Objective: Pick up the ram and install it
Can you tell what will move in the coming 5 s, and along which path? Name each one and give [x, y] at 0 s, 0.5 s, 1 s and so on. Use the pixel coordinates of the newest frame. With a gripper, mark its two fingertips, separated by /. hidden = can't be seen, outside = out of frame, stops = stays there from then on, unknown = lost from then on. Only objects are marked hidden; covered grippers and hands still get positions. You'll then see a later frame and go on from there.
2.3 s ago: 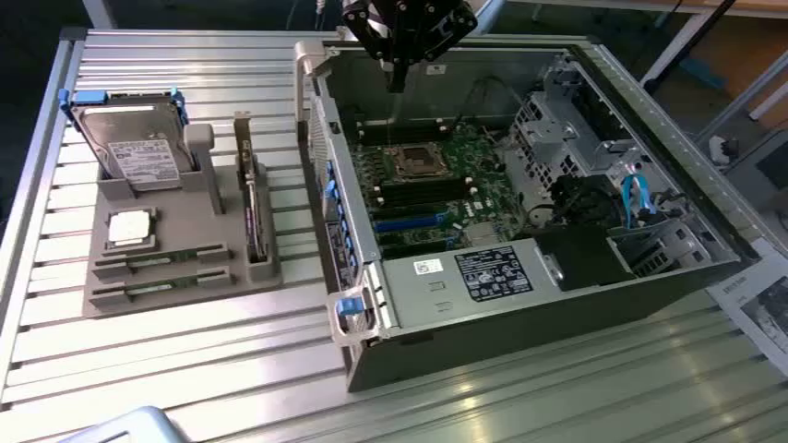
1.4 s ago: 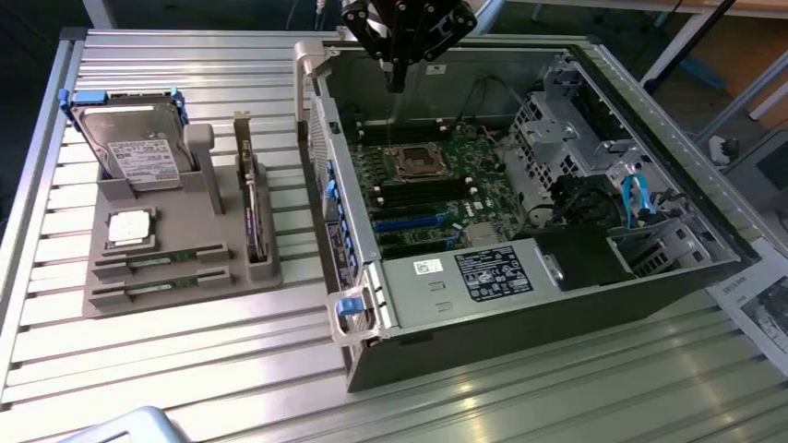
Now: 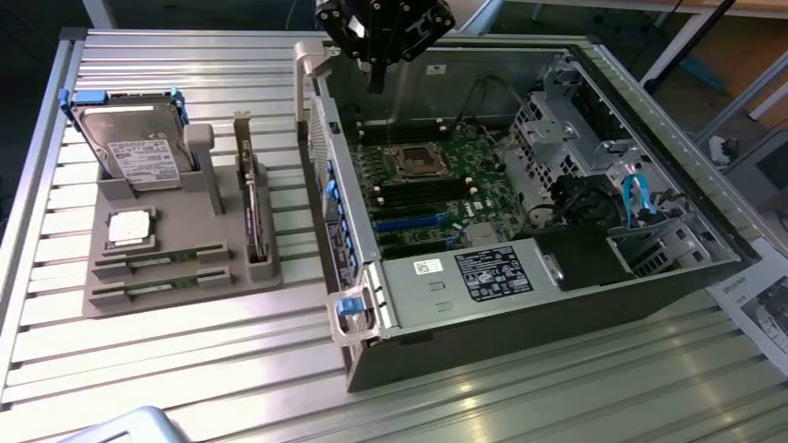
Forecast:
black two-finger gripper: [372, 92]/[378, 92] [362, 92]/[368, 92] [350, 93]/[356, 93] [341, 94]/[347, 94] [332, 95]/[338, 95] [318, 96]/[324, 96] [304, 97]/[310, 97] [290, 98]/[296, 98] [275, 99]/[281, 99] [260, 100]/[266, 100] [240, 101]/[246, 101]

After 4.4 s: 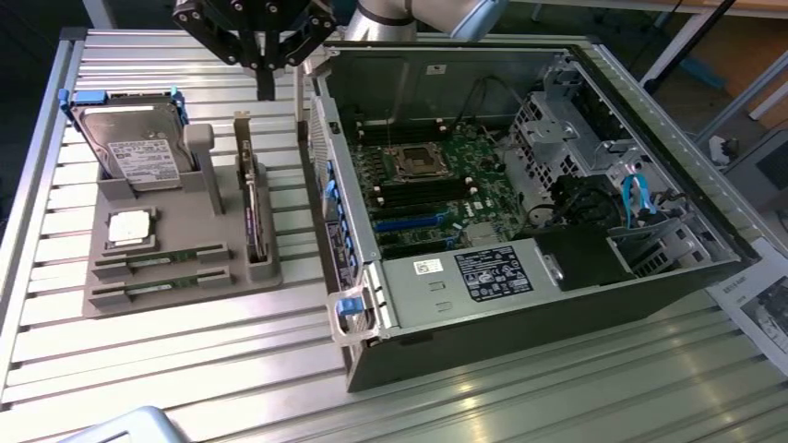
black two-finger gripper: [264, 100]/[270, 100] [244, 101]/[250, 101] [224, 102]/[231, 102] [205, 103]/[212, 103] [185, 104]/[192, 104] [170, 105]/[178, 105] [158, 106]/[166, 106] [146, 106]/[154, 106] [134, 107]/[142, 107] [131, 111]/[139, 111] [130, 115]/[138, 115]

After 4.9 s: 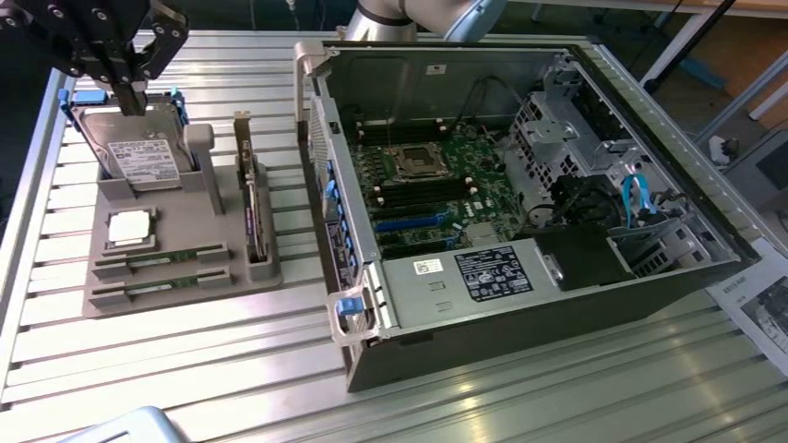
black two-finger gripper: [130, 114]/[138, 114] [130, 119]/[137, 119] [130, 124]/[137, 123] [129, 127]/[136, 126] [129, 130]/[136, 129] [128, 133]/[136, 131] stops

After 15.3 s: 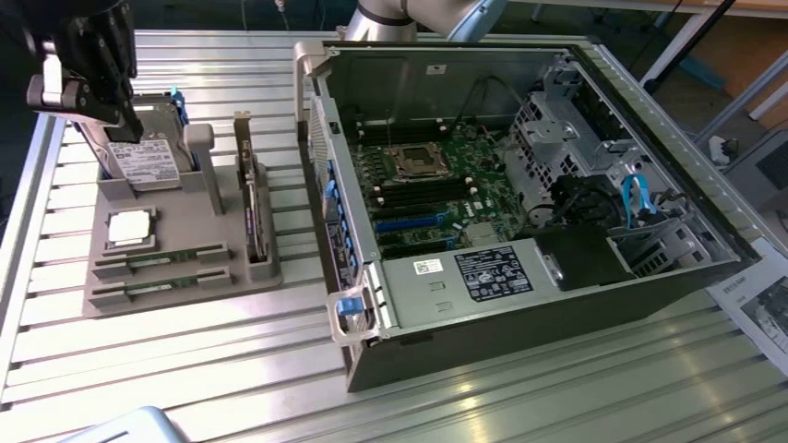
black two-finger gripper: [130, 139]/[134, 134] [130, 139]/[133, 134] [130, 140]/[133, 134] [130, 142]/[133, 136] [131, 148]/[133, 142] [132, 154]/[134, 148] [135, 162]/[137, 156] [138, 171]/[139, 165] [141, 180]/[142, 174] [144, 190]/[145, 183] [148, 200]/[149, 194]

